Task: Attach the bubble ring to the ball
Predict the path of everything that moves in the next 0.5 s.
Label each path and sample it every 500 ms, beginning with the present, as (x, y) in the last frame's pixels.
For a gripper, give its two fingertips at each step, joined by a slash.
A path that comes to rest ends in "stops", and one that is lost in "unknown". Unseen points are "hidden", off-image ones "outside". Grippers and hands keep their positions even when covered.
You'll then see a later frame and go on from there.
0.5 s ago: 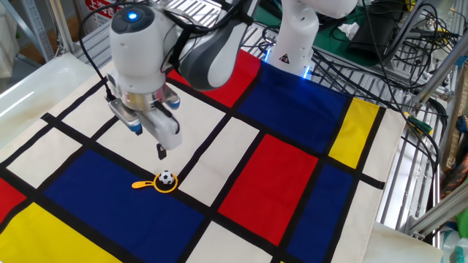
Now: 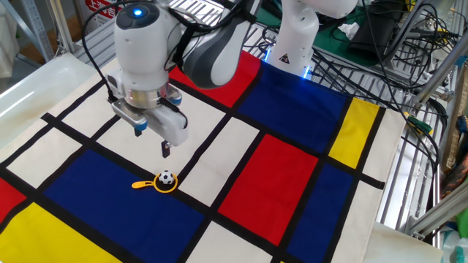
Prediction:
gripper: (141, 136)/(165, 155) (157, 134)/(181, 154)

